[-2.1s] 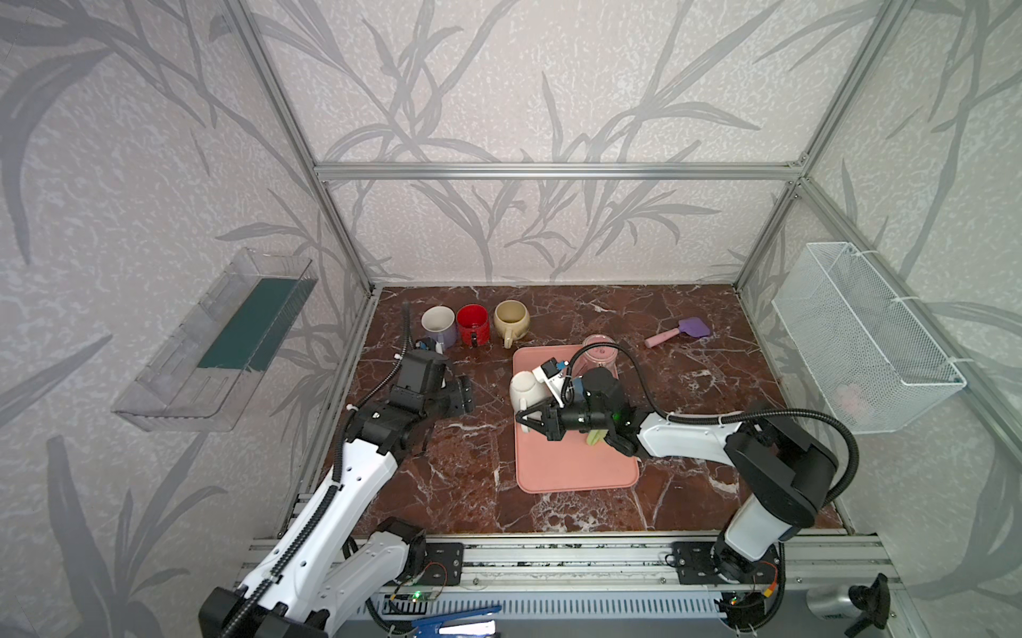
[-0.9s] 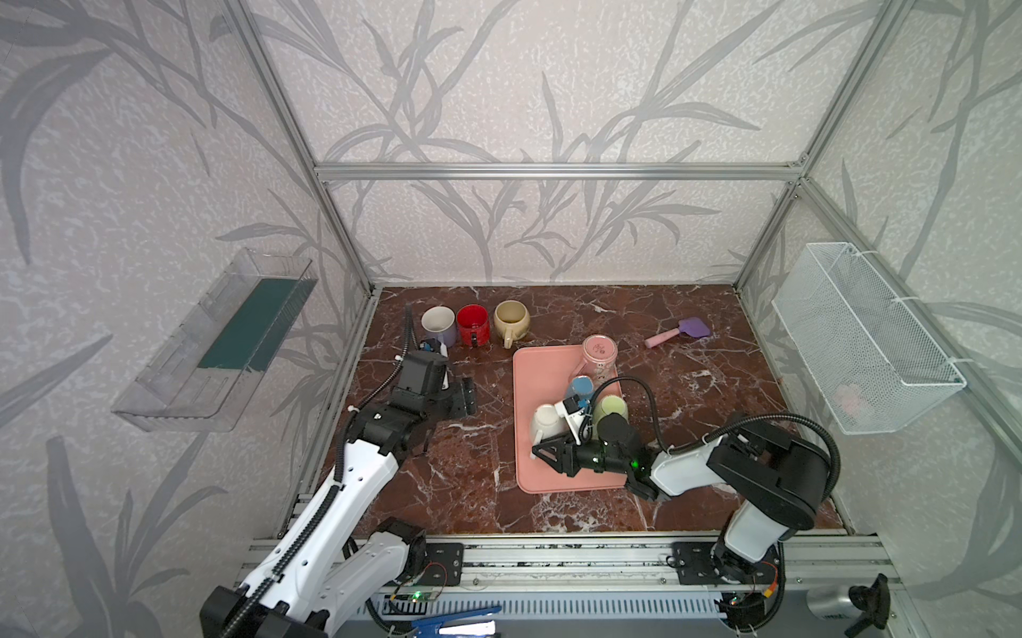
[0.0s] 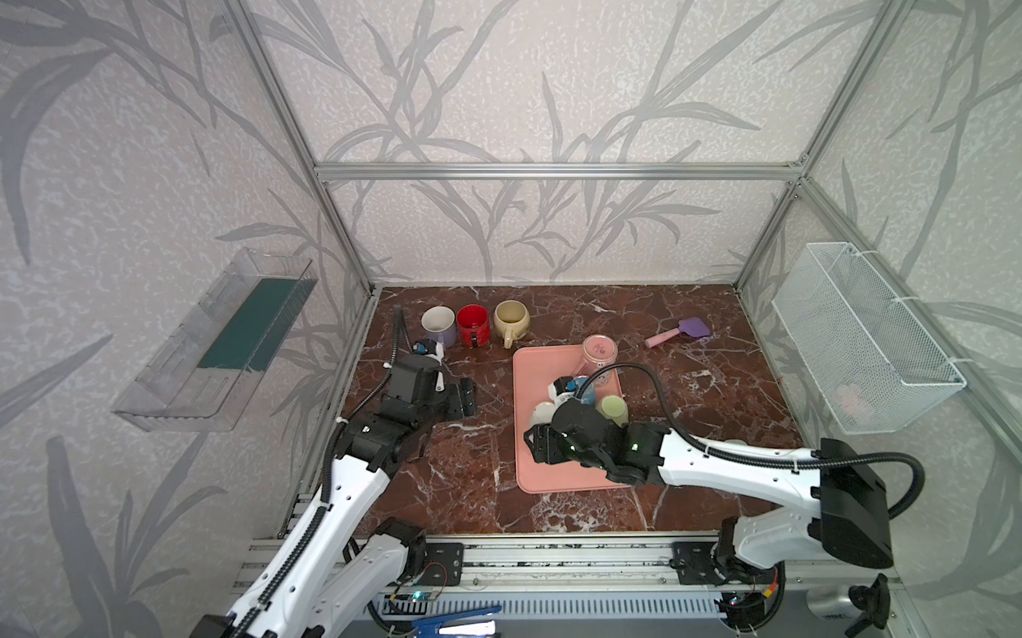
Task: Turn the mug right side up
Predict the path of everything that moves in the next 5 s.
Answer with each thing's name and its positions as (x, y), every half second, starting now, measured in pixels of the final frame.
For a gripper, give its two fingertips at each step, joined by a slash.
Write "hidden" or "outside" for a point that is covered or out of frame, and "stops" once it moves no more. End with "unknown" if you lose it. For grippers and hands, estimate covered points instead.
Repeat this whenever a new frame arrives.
white mug: (545, 423) hidden hidden hidden hidden hidden (540, 415) (543, 408) (560, 392) (584, 371) (592, 356)
robot's left gripper: (438, 392)/(475, 387) (428, 391)/(469, 389) (425, 390)/(468, 389) (425, 390)/(468, 389) (426, 390)/(469, 389) (426, 390)/(469, 389) (427, 390)/(470, 390) (433, 391)/(475, 390) (462, 384)/(499, 385) (496, 392)/(523, 392) (510, 387)/(533, 388)
robot's right gripper: (525, 436)/(554, 432) (525, 441)/(557, 440) (537, 441)/(561, 440) (549, 434)/(567, 432) (556, 429)/(567, 427) (560, 427)/(565, 426) (555, 429)/(560, 427) (553, 426)/(558, 425) (566, 410)/(571, 409) (589, 392)/(592, 392) (594, 378)/(596, 379)

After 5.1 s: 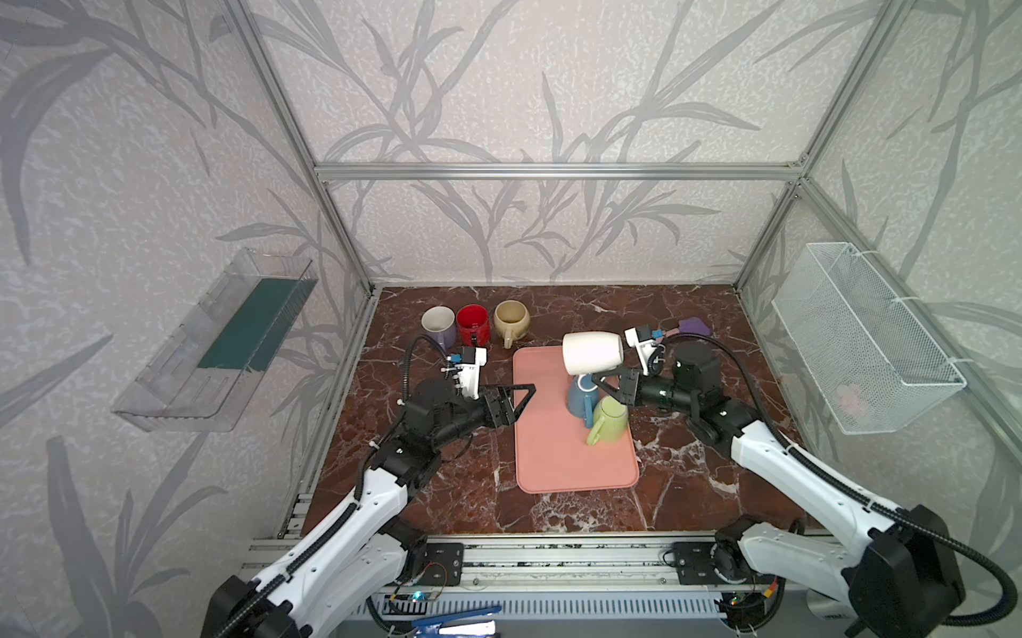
white mug: (592, 354) (583, 354) (578, 356) (574, 356) (573, 353) (572, 352) (561, 356) (545, 364) (527, 373) (537, 358) (541, 341)
robot's left gripper: (511, 388)/(534, 389) (536, 390)/(553, 392) (556, 389)/(567, 393) (565, 386)/(572, 389) (572, 385)/(576, 387) (574, 386)/(576, 387) (567, 387)/(569, 388) (535, 405)/(538, 405) (528, 402)/(532, 402) (531, 390)/(535, 390) (533, 368)/(537, 368)
robot's right gripper: (593, 377)/(595, 377) (583, 378)/(585, 378) (580, 380)/(581, 380) (575, 381)/(576, 381) (572, 380)/(573, 380) (571, 378)/(572, 378) (569, 382)/(570, 381) (560, 395)/(562, 393) (566, 398)/(576, 392) (578, 399)/(599, 389) (589, 400)/(617, 389)

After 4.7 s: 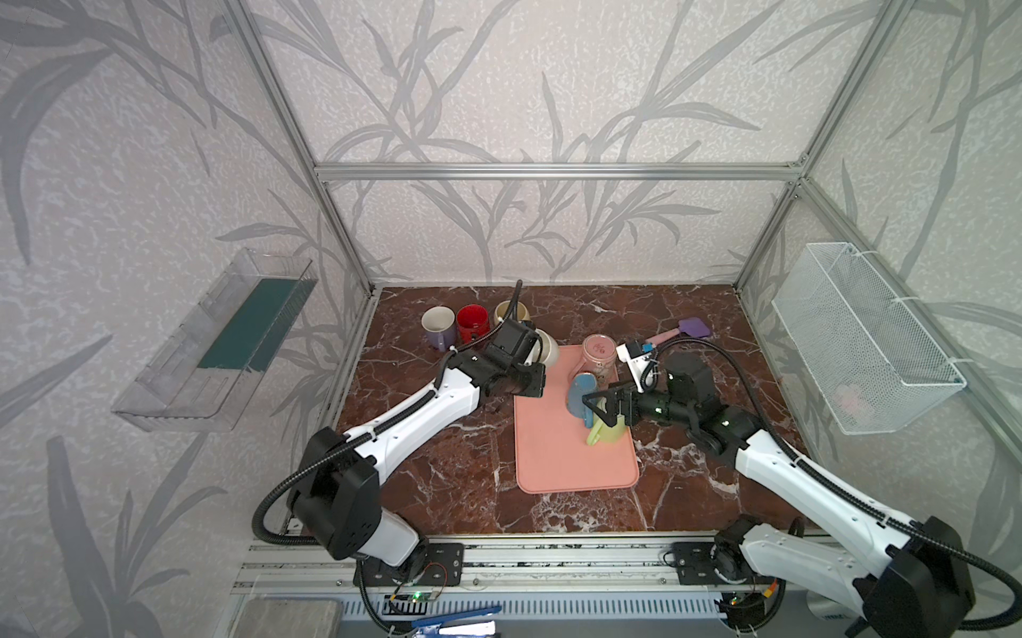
white mug: (540, 349) (541, 336) hidden hidden hidden hidden hidden hidden (545, 321) stops
robot's left gripper: (533, 379)/(537, 380) (534, 362)/(537, 363) (542, 351)/(545, 351) (540, 340)/(543, 341) (538, 339)/(541, 340) (538, 342)/(541, 343) (538, 345)/(541, 345) (538, 335)/(546, 336) (534, 332)/(553, 336) (524, 312)/(559, 319) (500, 326)/(542, 333)

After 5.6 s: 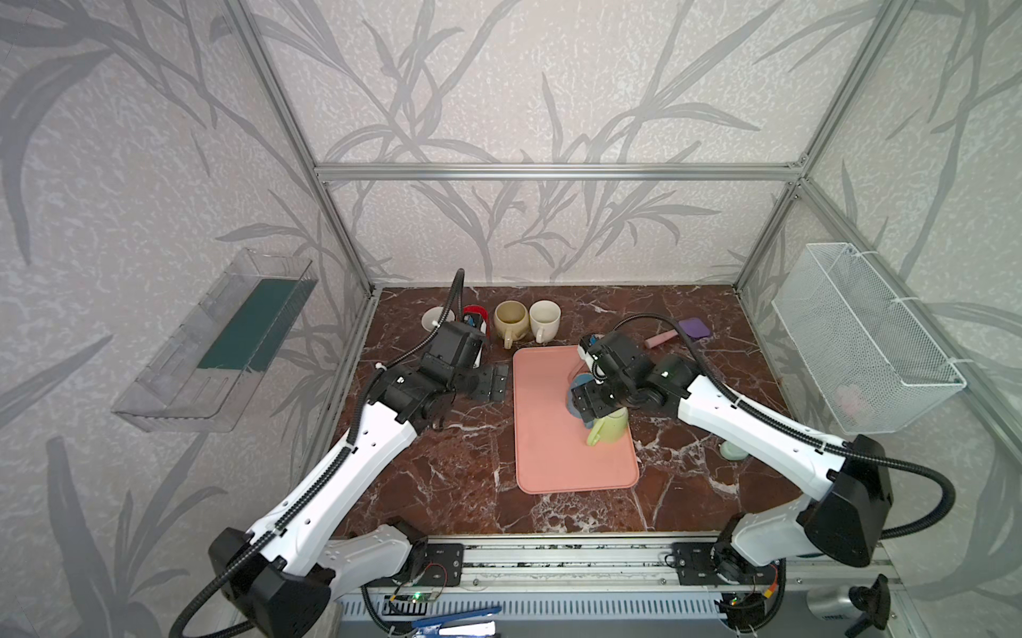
blue flower mug: (581, 396) (581, 396) (581, 396) (581, 396) (580, 396) (575, 395) (572, 394) (569, 393) (568, 386) (572, 374) (577, 354)
robot's left gripper: (459, 368)/(504, 376) (459, 383)/(502, 392) (459, 384)/(503, 393) (459, 384)/(502, 393) (459, 384)/(503, 394) (460, 384)/(503, 394) (459, 384)/(502, 393) (458, 385)/(502, 394) (458, 384)/(502, 393) (469, 373)/(511, 377) (516, 384)/(537, 382)
robot's right gripper: (574, 402)/(608, 387) (576, 400)/(592, 393) (578, 406)/(595, 400) (576, 410)/(590, 405) (581, 411)/(589, 408) (581, 410)/(587, 408) (576, 411)/(585, 407) (573, 409)/(579, 406) (565, 410)/(571, 408) (576, 393)/(581, 392) (586, 368)/(590, 368)

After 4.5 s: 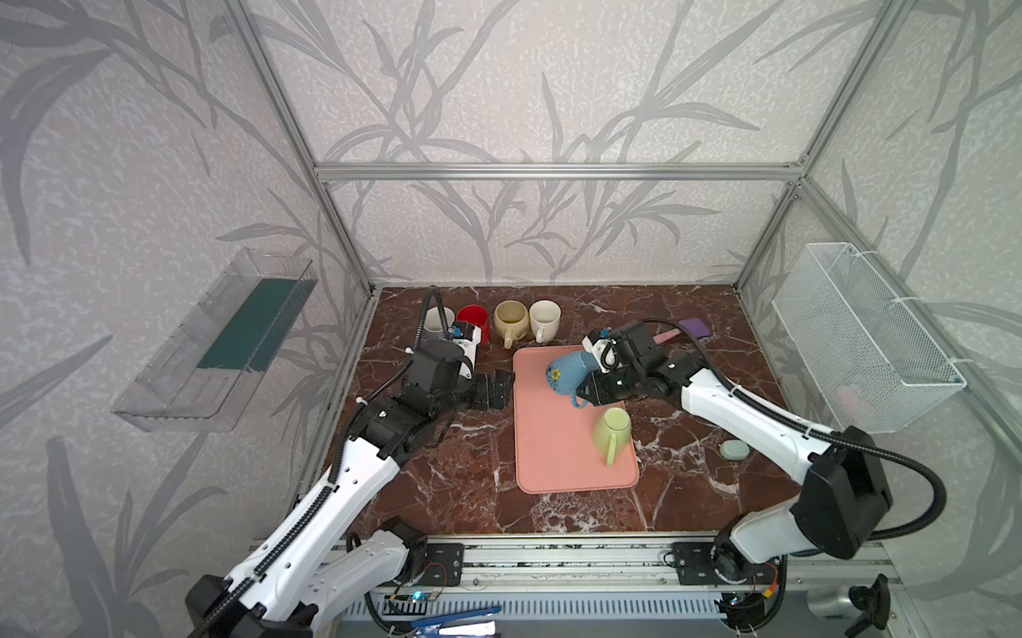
blue flower mug: (572, 373) (577, 353) (580, 336) (577, 329) (578, 327) (579, 326) (575, 336) (555, 341) (540, 338) (535, 319) (538, 303)
robot's left gripper: (471, 372)/(513, 376) (519, 383)/(538, 381) (545, 367)/(554, 367) (569, 359)/(573, 360) (574, 353)/(576, 354) (578, 354)/(578, 355) (572, 362)/(573, 362) (556, 366)/(558, 366) (538, 364)/(540, 364) (529, 345)/(533, 345) (531, 323)/(535, 323)
robot's right gripper: (577, 392)/(582, 391) (586, 367)/(590, 367) (580, 357)/(583, 357) (578, 351)/(580, 351) (578, 352)/(579, 352) (578, 352)/(579, 351) (576, 359)/(579, 358) (577, 368)/(585, 365) (588, 380)/(605, 373) (591, 391)/(616, 383) (595, 394)/(621, 386)

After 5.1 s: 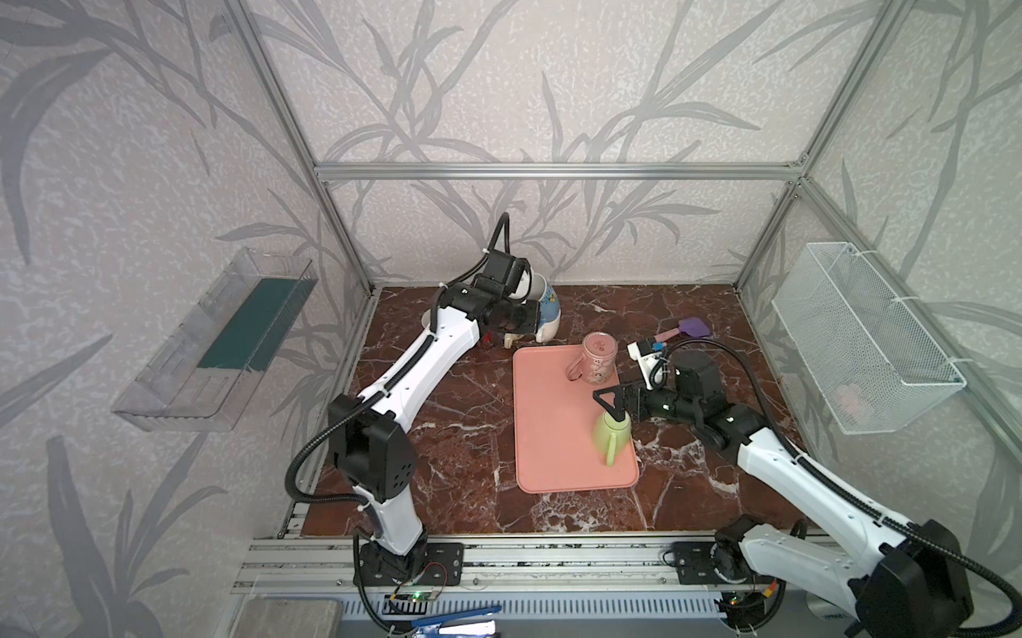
blue flower mug: (538, 301) (553, 298) (565, 301) (575, 301) (578, 306) hidden hidden hidden hidden hidden (580, 321)
robot's left gripper: (533, 321)/(536, 321) (548, 316)/(552, 317) (552, 317)/(556, 319) (566, 324)/(569, 325) (566, 326)/(569, 328) (570, 334)/(573, 336) (570, 334)/(573, 336) (570, 334)/(572, 336) (569, 333)/(575, 336) (567, 329)/(581, 336) (564, 324)/(583, 332)

